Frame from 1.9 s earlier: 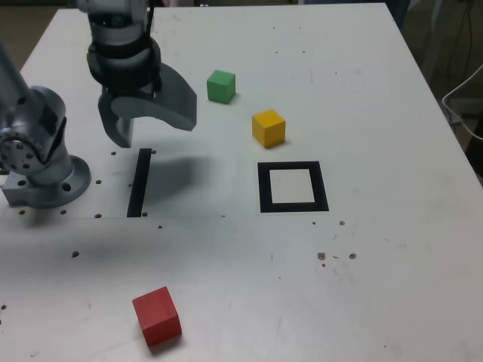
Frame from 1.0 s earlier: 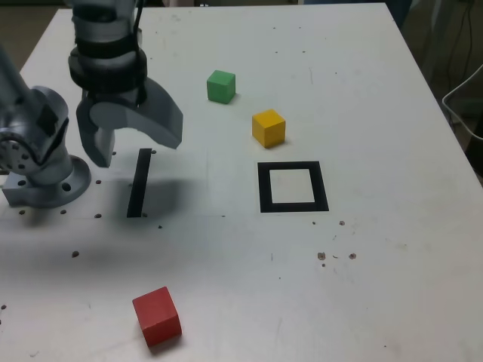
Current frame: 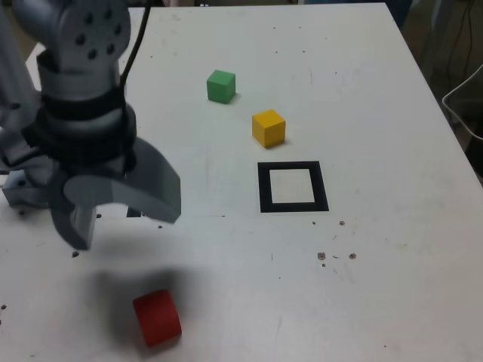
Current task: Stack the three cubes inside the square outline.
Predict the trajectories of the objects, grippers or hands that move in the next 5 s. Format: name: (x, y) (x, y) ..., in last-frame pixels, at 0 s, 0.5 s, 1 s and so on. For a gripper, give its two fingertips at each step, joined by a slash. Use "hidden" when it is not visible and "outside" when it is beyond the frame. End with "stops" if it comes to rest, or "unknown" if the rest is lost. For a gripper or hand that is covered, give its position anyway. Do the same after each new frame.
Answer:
red cube: (157, 317) (157, 317) (157, 317) (155, 317) (164, 293) (181, 252) (231, 192) (262, 168) (288, 166) (291, 173) (289, 178)
gripper: (176, 232)/(92, 233) (178, 288)/(93, 288) (191, 322)/(117, 325) (170, 319)/(129, 321) (160, 320)/(136, 321) (178, 265)/(162, 265) (238, 195)/(223, 195) (264, 170)/(250, 169) (288, 173)/(275, 173) (303, 181)/(278, 180) (334, 179)/(271, 176)

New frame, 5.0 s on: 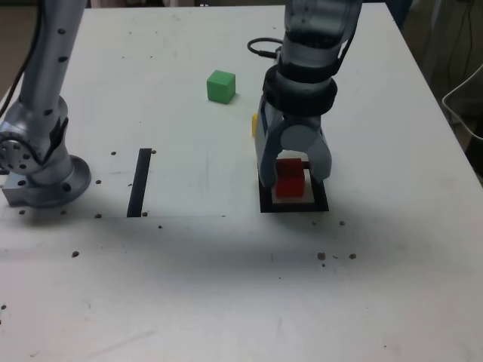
yellow cube: (269, 128) (269, 128) (269, 128) (269, 128) (269, 128) (266, 129) (270, 132) (287, 137) (286, 156) stops
gripper: (334, 179)/(271, 176) (331, 125)/(265, 133) (296, 99)/(238, 110) (291, 113)/(246, 123) (282, 128)/(252, 133) (258, 131)/(251, 132) (263, 130)/(259, 131) (277, 140)/(272, 140) (278, 158)/(270, 158) (302, 161)/(275, 162) (334, 155)/(270, 156)

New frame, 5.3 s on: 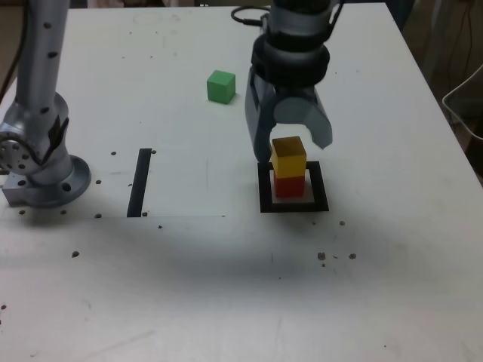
green cube: (221, 87) (221, 87) (221, 87) (221, 87) (221, 87) (221, 87) (214, 87) (211, 88) (226, 84) (241, 69) (253, 71)
gripper: (329, 148)/(264, 149) (303, 105)/(238, 111) (277, 54)/(222, 66) (264, 47)/(210, 49) (232, 80)/(183, 64) (231, 95)/(192, 81) (223, 94)/(198, 86) (219, 96)/(205, 91) (226, 94)/(219, 92) (239, 69)/(230, 67) (254, 86)/(245, 85)

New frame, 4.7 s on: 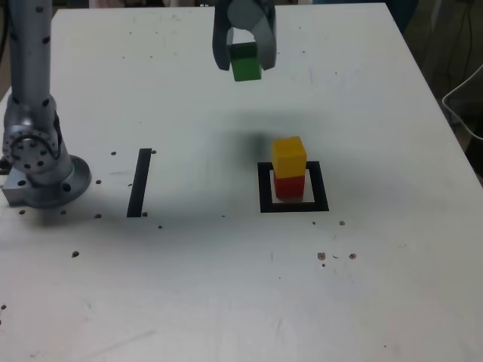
green cube: (245, 62) (258, 77) (270, 96) (282, 115) (284, 125) (286, 131) stops
gripper: (246, 66)/(237, 65) (261, 91)/(251, 91) (265, 100)/(255, 100) (277, 121)/(267, 120) (284, 128)/(269, 127) (309, 138)/(269, 133) (334, 137)/(267, 129) (324, 128)/(253, 120) (271, 115)/(199, 107) (210, 120)/(140, 110) (173, 151)/(106, 140)

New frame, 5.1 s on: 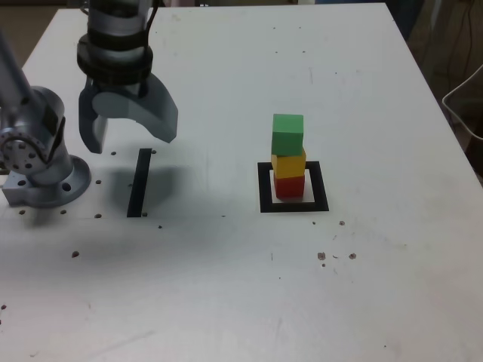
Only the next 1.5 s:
gripper: (169, 153)/(103, 142) (161, 157)/(95, 146) (187, 145)/(122, 140) (184, 155)/(119, 146)

